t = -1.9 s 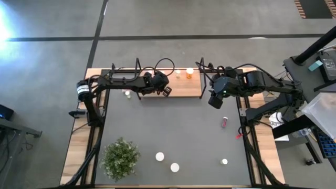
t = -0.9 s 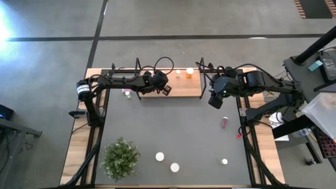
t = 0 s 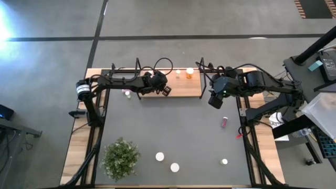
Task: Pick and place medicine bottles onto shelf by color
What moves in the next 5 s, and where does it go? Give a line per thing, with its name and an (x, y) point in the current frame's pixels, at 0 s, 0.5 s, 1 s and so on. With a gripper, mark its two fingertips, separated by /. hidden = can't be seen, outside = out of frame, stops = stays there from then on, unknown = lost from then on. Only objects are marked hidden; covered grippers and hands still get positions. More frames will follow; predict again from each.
robot's left gripper: (161, 81)/(163, 82) (161, 79)/(164, 82) (165, 74)/(168, 77) (154, 69)/(157, 73) (128, 85)/(132, 88) (120, 97)/(123, 101) (127, 93)/(128, 98) (127, 93)/(129, 97) (125, 89)/(129, 94) stops

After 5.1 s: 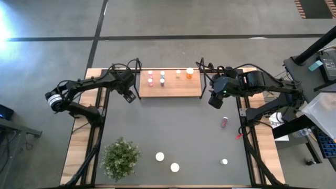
robot's left gripper: (127, 90)/(129, 93) (128, 92)/(130, 95) (131, 99)/(132, 101) (140, 101)/(141, 103) (156, 99)/(157, 102) (167, 100)/(168, 102) (169, 102)/(170, 105) (168, 101)/(169, 104) (169, 100)/(171, 104) (170, 95)/(173, 100) (165, 89)/(168, 94)

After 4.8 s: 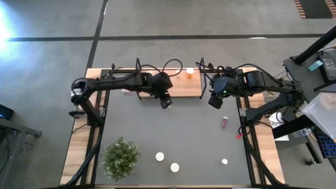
robot's left gripper: (168, 91)/(170, 96) (161, 87)/(163, 92) (152, 82)/(155, 87) (145, 76)/(148, 82) (137, 76)/(140, 82) (134, 76)/(137, 82) (132, 77)/(135, 83) (132, 77)/(135, 83) (132, 79)/(135, 85) stops
robot's right gripper: (210, 90)/(213, 83) (208, 90)/(210, 82) (188, 75)/(192, 67) (183, 77)/(188, 71) (171, 86)/(176, 80) (172, 92)/(176, 87) (169, 100)/(174, 95) (167, 101)/(173, 97) (165, 106)/(171, 102) (166, 105)/(172, 101) (167, 104)/(170, 102)

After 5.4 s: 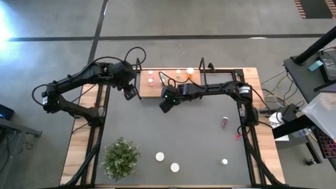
robot's right gripper: (168, 102)/(170, 100) (172, 90)/(175, 88) (176, 82)/(179, 80) (176, 81)/(180, 79) (176, 82)/(179, 80) (176, 82)/(179, 80) (176, 82)/(179, 80) (176, 81)/(179, 80) (175, 80)/(180, 77) (183, 85)/(187, 80) (188, 102)/(193, 97)

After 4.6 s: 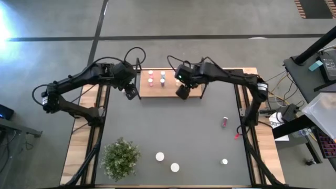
orange pill bottle with white cap: (175, 167) (175, 167) (175, 167) (175, 167) (175, 167) (175, 167) (175, 167) hidden hidden hidden (178, 152)
robot's left gripper: (132, 80)/(135, 85) (131, 87)/(134, 92) (135, 101)/(137, 107) (136, 110)/(137, 116) stops
robot's right gripper: (184, 88)/(188, 83) (189, 108)/(194, 103) (178, 157)/(183, 151) (176, 164)/(181, 156) (175, 170)/(178, 161) (172, 172)/(174, 163) (170, 172)/(173, 163) (173, 169)/(180, 166) (177, 163)/(185, 163) (177, 160)/(184, 161) (177, 158)/(182, 158)

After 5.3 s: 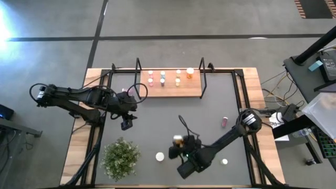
orange pill bottle with white cap: (178, 141) (184, 109) (188, 105) (188, 101) (183, 97) (181, 94) (185, 94) (185, 94) (184, 93) (184, 92) (185, 90)
robot's left gripper: (136, 111)/(138, 117) (137, 110)/(138, 116) (142, 100)/(143, 106) (146, 89)/(148, 96) (138, 80)/(141, 88) (125, 74)/(128, 81) (123, 69)/(127, 77) (121, 67)/(125, 75) (118, 65)/(122, 73) (115, 64)/(119, 71) (114, 63)/(118, 71)
robot's right gripper: (174, 141)/(179, 139) (181, 108)/(187, 107) (188, 102)/(193, 101) (186, 108)/(191, 108) (173, 106)/(178, 105) (175, 94)/(180, 93) (183, 94)/(188, 93) (180, 93)/(186, 92) (180, 92)/(186, 91) (182, 89)/(187, 89) (182, 88)/(187, 88)

